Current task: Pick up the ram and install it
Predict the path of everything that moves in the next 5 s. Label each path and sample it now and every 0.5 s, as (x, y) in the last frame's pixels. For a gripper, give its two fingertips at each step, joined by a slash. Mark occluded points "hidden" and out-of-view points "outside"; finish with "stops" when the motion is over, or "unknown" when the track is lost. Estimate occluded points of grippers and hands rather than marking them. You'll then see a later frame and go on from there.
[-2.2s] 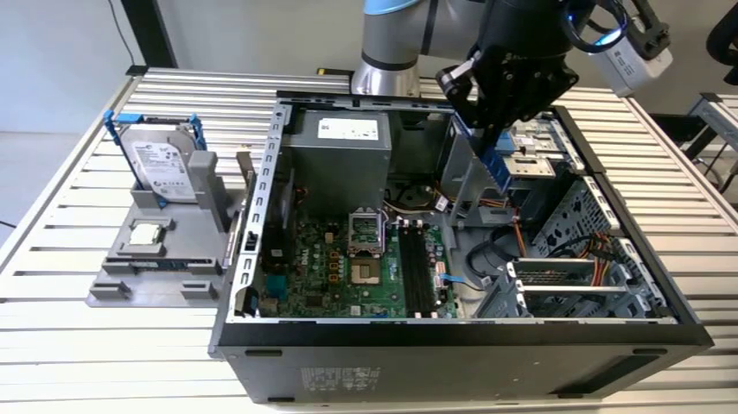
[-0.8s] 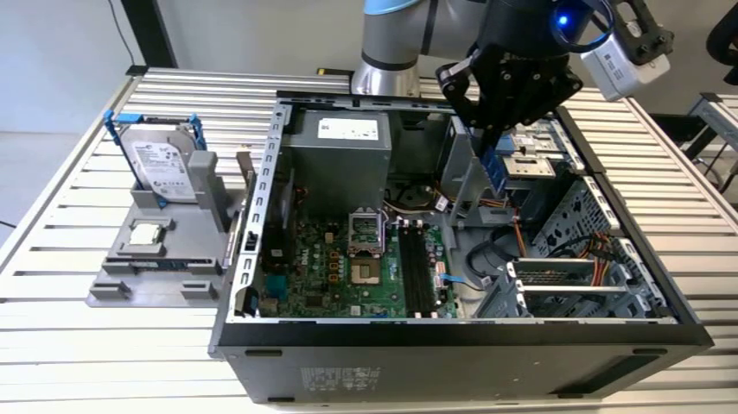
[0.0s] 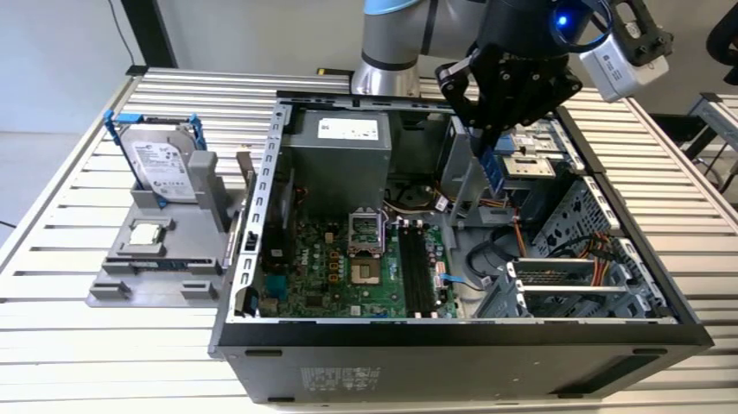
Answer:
blue RAM stick: (483, 148) (482, 152) (481, 155) (479, 159) (477, 165) (474, 171) (472, 177) (470, 184) (468, 190) (466, 195) (464, 200)
gripper: (481, 150)/(481, 150) (480, 151)/(480, 151) (480, 154)/(480, 154) (478, 159)/(478, 159) (476, 164)/(476, 164) (474, 170)/(474, 170) (472, 175)/(472, 175) (470, 181)/(470, 181) (468, 187)/(468, 187) (466, 192)/(466, 192) (464, 197)/(464, 197)

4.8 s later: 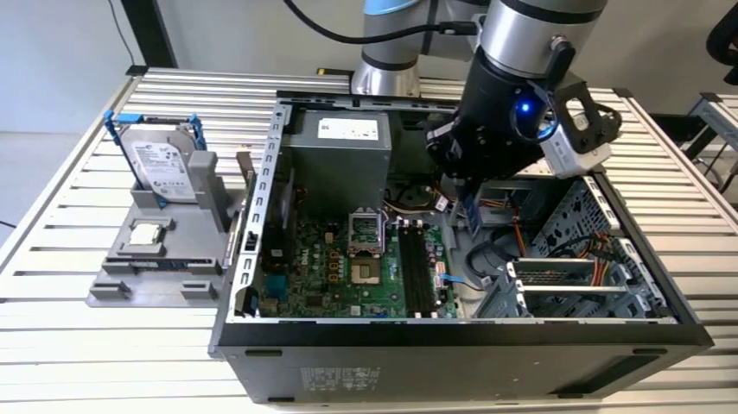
blue RAM stick: (465, 198) (462, 203) (460, 209) (457, 214) (455, 219) (455, 219) (454, 223) (452, 229) (448, 235) (445, 241) (443, 245)
gripper: (465, 195)/(465, 195) (463, 200)/(463, 200) (461, 205)/(461, 205) (459, 210)/(459, 210) (458, 215)/(458, 215) (457, 215)/(457, 215) (456, 221)/(456, 221) (454, 225)/(454, 225) (449, 230)/(449, 230) (447, 238)/(447, 238) (445, 243)/(445, 243)

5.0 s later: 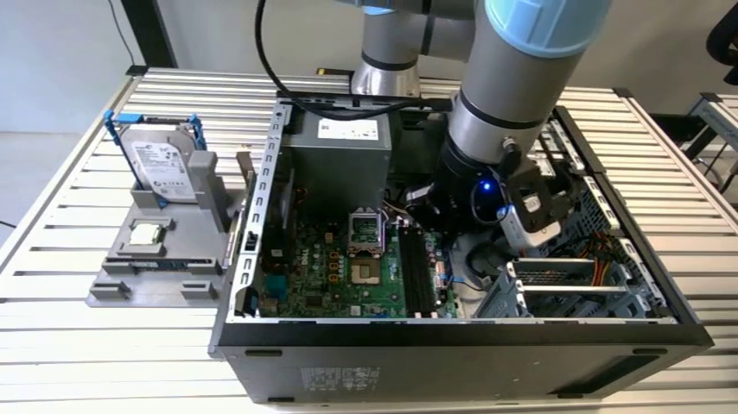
blue RAM stick: (443, 245) (441, 248) (439, 252) (436, 255) (435, 258) (434, 260) (433, 262) stops
gripper: (445, 243)/(445, 243) (444, 247)/(444, 247) (442, 250)/(442, 250) (439, 253)/(439, 253) (437, 255)/(437, 255) (435, 257)/(435, 257) (433, 259)/(433, 259) stops

